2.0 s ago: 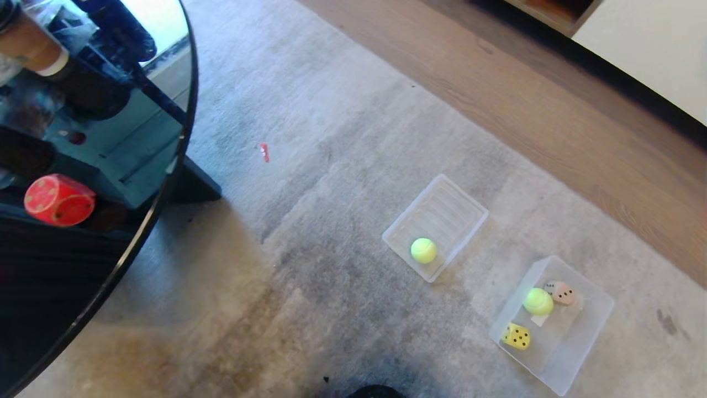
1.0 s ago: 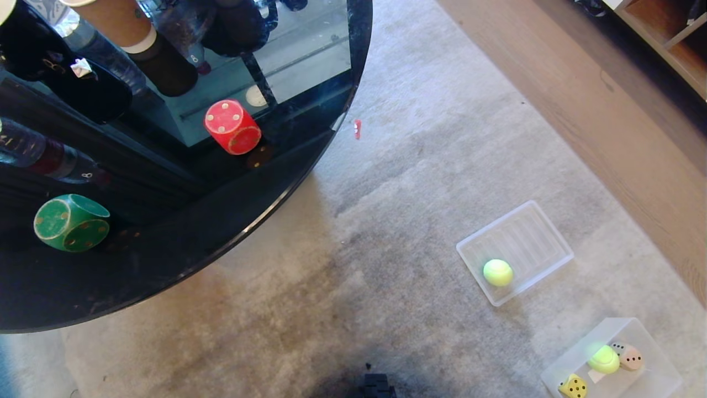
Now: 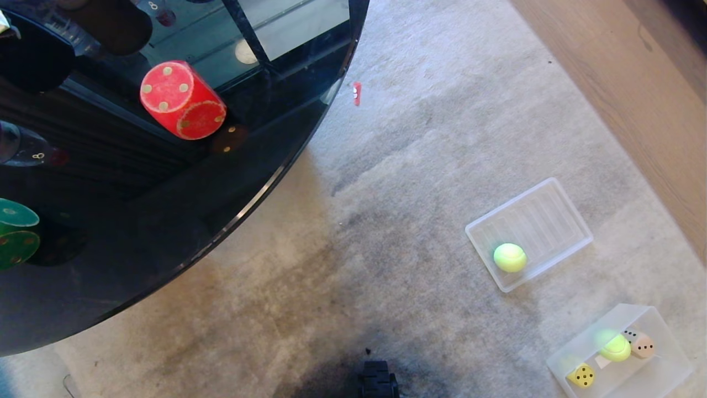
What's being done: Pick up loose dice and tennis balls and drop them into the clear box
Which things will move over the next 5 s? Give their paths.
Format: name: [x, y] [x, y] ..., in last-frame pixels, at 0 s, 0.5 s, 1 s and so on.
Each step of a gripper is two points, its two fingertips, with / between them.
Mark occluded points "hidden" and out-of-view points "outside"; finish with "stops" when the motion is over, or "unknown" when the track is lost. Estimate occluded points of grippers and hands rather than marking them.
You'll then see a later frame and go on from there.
yellow-green tennis ball: [509, 258] [509, 258] [509, 258] [509, 258] [509, 258] [509, 258] [509, 258] [511, 255] [530, 243] [612, 249] [706, 304]
robot's right gripper: outside outside [608, 254]/[609, 255] [540, 243]/[564, 252] [520, 250]/[554, 266] [505, 254]/[541, 273] [497, 248]/[531, 267] [501, 247]/[522, 259] [518, 236]/[539, 247] [607, 209]/[635, 222] outside

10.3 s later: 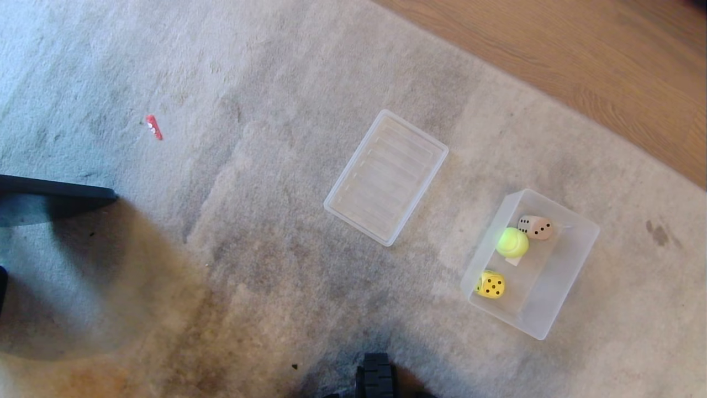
yellow-green tennis ball: hidden [625, 277] [560, 276] [521, 282] [527, 287] [530, 290] [530, 290] [530, 290] [530, 290] [530, 290] [520, 299]
robot's right gripper: outside [622, 266]/[654, 282] [554, 266]/[578, 284] [537, 268]/[572, 294] [586, 250]/[624, 274] outside outside outside stops

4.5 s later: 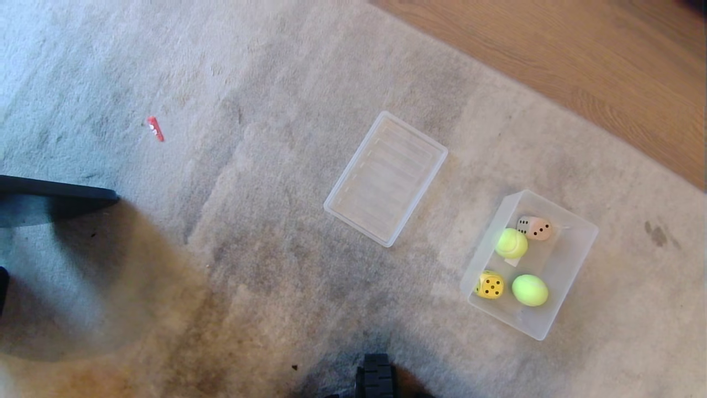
yellow-green tennis ball: [530, 290] [521, 298] [513, 307] [506, 318] [502, 329] [499, 342] [496, 355] [494, 369] [493, 380] [493, 388] [496, 389]

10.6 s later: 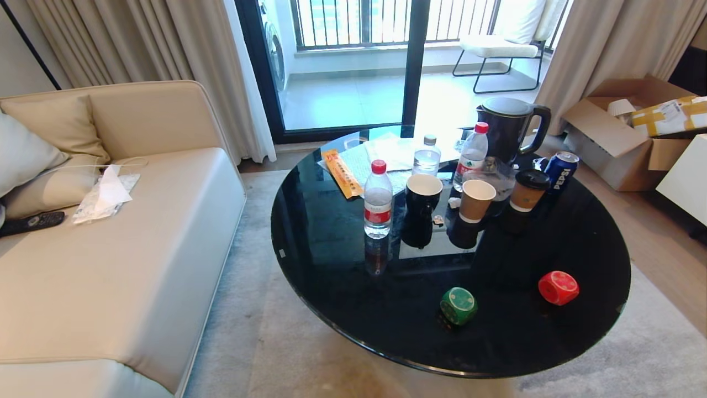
robot's right gripper: outside outside outside outside outside outside outside outside outside [678, 279]/[680, 279] [579, 266]/[617, 268]

